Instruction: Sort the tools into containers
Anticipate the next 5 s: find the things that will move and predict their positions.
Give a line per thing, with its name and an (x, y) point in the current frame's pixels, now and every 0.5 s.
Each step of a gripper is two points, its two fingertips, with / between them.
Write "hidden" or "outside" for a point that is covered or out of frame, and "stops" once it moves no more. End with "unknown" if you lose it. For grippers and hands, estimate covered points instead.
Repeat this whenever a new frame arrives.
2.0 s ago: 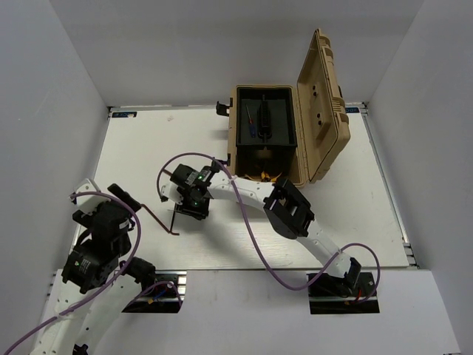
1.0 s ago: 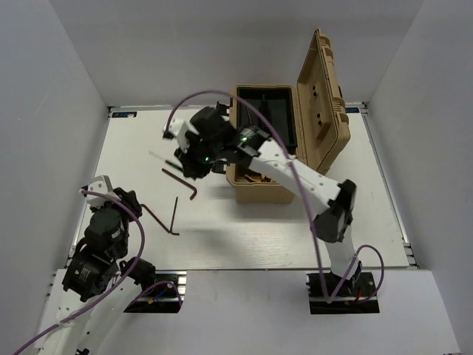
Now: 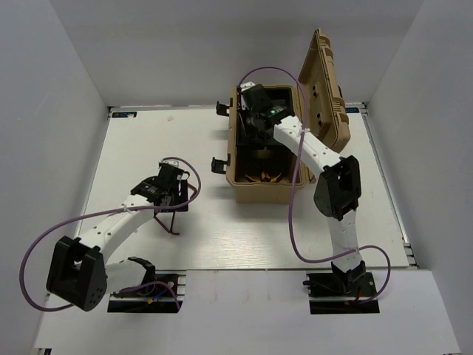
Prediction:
small hex key: (174, 217) (174, 217) (175, 217) (176, 217) (180, 202) (204, 146) (251, 114) hidden hidden hidden (278, 128)
robot's left gripper: (159, 207)/(181, 206) (166, 213)/(182, 214) (171, 215)/(179, 215) (177, 215)/(177, 215) (180, 203)/(180, 203) (202, 146)/(202, 146) (254, 116)/(254, 116) (279, 109)/(279, 109) (276, 115)/(284, 114) (192, 112)/(213, 109) (118, 200)/(141, 183)
robot's right gripper: (248, 131)/(250, 130) (247, 131)/(255, 129) (252, 133)/(261, 129) (256, 140)/(265, 136) (256, 146)/(266, 139) (263, 143)/(263, 143) (284, 129)/(284, 129) (282, 131)/(282, 131) (280, 132)/(280, 132) (249, 156)/(250, 154) (187, 177)/(191, 171)

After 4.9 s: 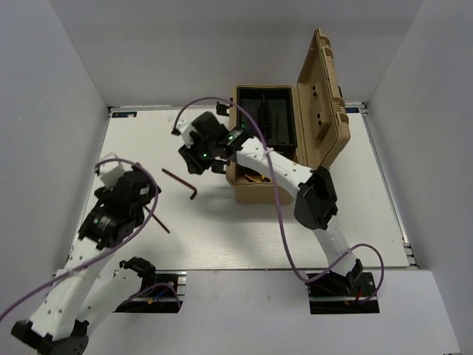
large hex key: (181, 182) (181, 182) (181, 182) (181, 184) (184, 191) (185, 191) (180, 176) (216, 129) (259, 121) (273, 124) hidden
robot's left gripper: (125, 196)/(148, 181) (108, 210)/(130, 193) (112, 205)/(136, 190) (112, 205)/(136, 190) (113, 204)/(136, 189) (113, 204)/(136, 189) (116, 204)/(139, 190) (136, 205)/(159, 194) (148, 220)/(169, 208) (149, 224)/(170, 211) (152, 229)/(170, 217)
robot's right gripper: (190, 172)/(194, 166) (185, 189)/(190, 182) (183, 188)/(188, 182) (185, 187)/(186, 185) (190, 195)/(191, 195) (190, 193)/(190, 192) (186, 183)/(186, 183) (220, 135)/(220, 134) (271, 119)/(271, 119) (280, 121)/(280, 121) (275, 130)/(277, 130)

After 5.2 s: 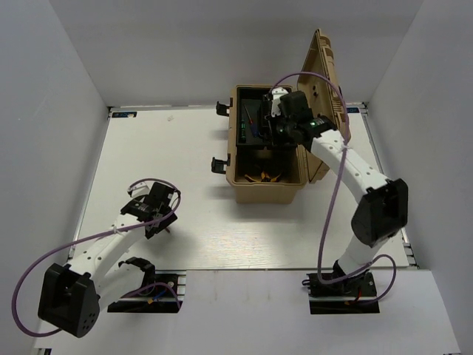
medium hex key: (153, 217) (153, 217) (153, 217) (156, 214) (165, 177) (220, 117) (268, 103) (280, 111) (279, 121) stops
robot's left gripper: (154, 230)/(168, 220) (154, 234)/(166, 226) (157, 223)/(164, 217) (159, 222)/(160, 221) (167, 179)/(168, 179) (221, 123)/(222, 123) (273, 111)/(274, 111) (281, 118)/(282, 117) (277, 117)/(288, 114) (244, 115)/(244, 115) (166, 158)/(189, 156)
robot's right gripper: (269, 138)/(269, 138) (262, 152)/(262, 152) (267, 159)/(267, 159) (266, 162)/(272, 158) (264, 165)/(264, 165) (271, 152)/(271, 152) (281, 146)/(281, 146) (286, 150)/(286, 150) (286, 153)/(288, 151) (286, 140)/(286, 140) (325, 76)/(325, 76)

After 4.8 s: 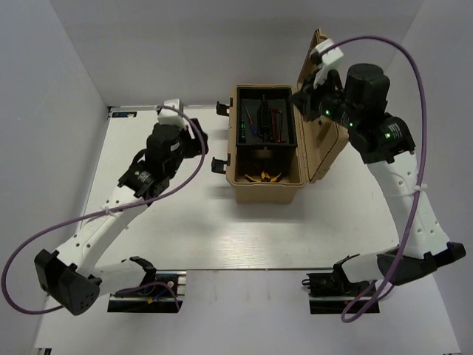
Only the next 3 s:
tan toolbox lid: (323, 108) (323, 108) (321, 108) (304, 109) (278, 121) (267, 132) (267, 132)
robot's left gripper: (185, 136)/(207, 135) (159, 163)/(183, 160) (154, 169)/(177, 166) (151, 168)/(175, 164) (150, 169)/(175, 164) (157, 168)/(184, 167) (164, 167)/(191, 168)
robot's right gripper: (290, 97)/(290, 97) (355, 71)/(355, 71) (361, 91)/(361, 91) (315, 101)/(315, 101) (308, 103)/(308, 103) (316, 135)/(328, 134) (323, 169)/(347, 168)

